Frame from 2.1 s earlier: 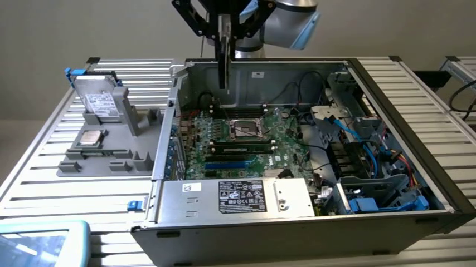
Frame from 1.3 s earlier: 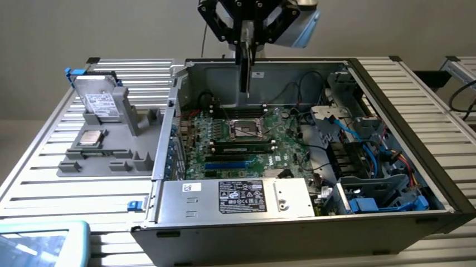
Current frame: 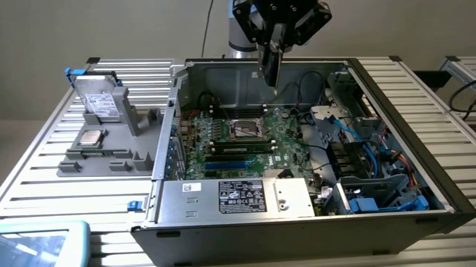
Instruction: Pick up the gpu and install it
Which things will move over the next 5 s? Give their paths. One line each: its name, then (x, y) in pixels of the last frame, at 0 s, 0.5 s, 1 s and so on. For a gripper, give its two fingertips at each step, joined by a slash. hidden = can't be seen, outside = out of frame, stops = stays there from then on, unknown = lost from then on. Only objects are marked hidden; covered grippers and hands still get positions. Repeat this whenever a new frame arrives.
graphics card with black cooler: (272, 62) (274, 62) (274, 62) (274, 62) (273, 62) (272, 62) (271, 62) (269, 62) (267, 63) (263, 63) (260, 64)

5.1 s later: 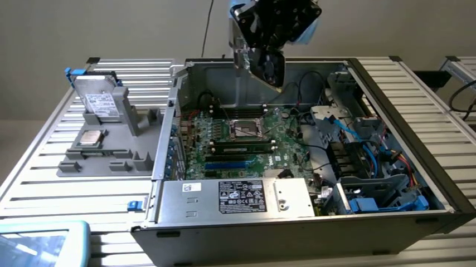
graphics card with black cooler: (260, 64) (257, 64) (255, 65) (253, 66) (250, 67) (248, 68) (246, 70) (244, 71) (242, 73) (240, 75) (238, 77)
gripper: (266, 60)/(257, 62) (263, 61)/(255, 63) (261, 62)/(253, 65) (259, 63)/(252, 66) (258, 64)/(251, 68) (256, 65)/(250, 69) (254, 67)/(249, 71) (253, 68)/(248, 73) (251, 70)/(248, 75) (250, 72)/(247, 77) (248, 73)/(246, 78)

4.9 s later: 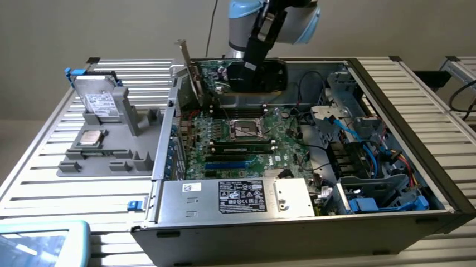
graphics card with black cooler: (238, 76) (236, 78) (236, 79) (239, 79) (238, 81) (236, 83) (236, 84) (238, 85) (239, 85) stops
gripper: (248, 73)/(246, 78) (246, 74)/(244, 80) (243, 75)/(242, 81) (249, 75)/(249, 80) (248, 76)/(248, 82) (246, 78)/(246, 84) (245, 79)/(246, 84) (250, 80)/(251, 86) (255, 81)/(256, 87) stops

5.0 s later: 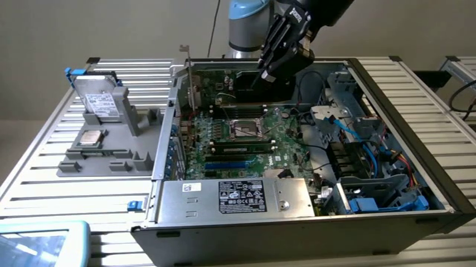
graphics card with black cooler: (242, 87) (242, 86) (241, 84) (239, 86) (237, 91) (234, 95) (233, 100) (232, 104) (232, 110) (232, 116) (234, 122)
gripper: (254, 83)/(256, 89) (254, 82)/(255, 88) (252, 80)/(253, 85) (246, 82)/(247, 88) (243, 87)/(244, 92) (243, 91)/(244, 97) (242, 95)/(244, 101) (242, 100)/(243, 106) (242, 106)/(243, 111) (243, 113)/(244, 119) (243, 118)/(244, 124)

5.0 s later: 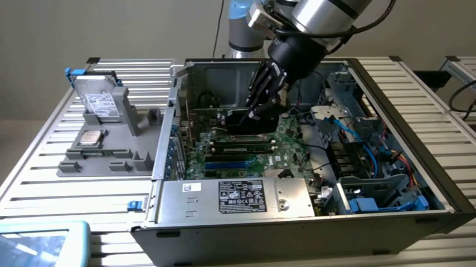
graphics card with black cooler: (234, 122) (234, 126) (233, 129) (233, 133) (232, 136) (232, 140) (231, 143) (230, 143) (228, 144) (227, 145) (226, 146)
gripper: (243, 118)/(244, 124) (243, 122)/(244, 128) (243, 125)/(244, 131) (243, 129)/(244, 135) (243, 132)/(244, 138) (242, 136)/(243, 142) (241, 138)/(242, 144) (240, 138)/(241, 144) (238, 138)/(239, 144) (238, 140)/(239, 146) (237, 142)/(238, 148)

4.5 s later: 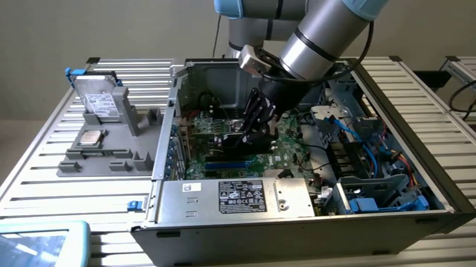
graphics card with black cooler: (227, 145) (226, 146) (225, 148) (225, 149) (224, 151) stops
gripper: (238, 140)/(239, 146) (237, 142)/(238, 148) (236, 144)/(237, 150) (235, 145)/(236, 151) (234, 147)/(234, 153) (233, 147)/(234, 153) stops

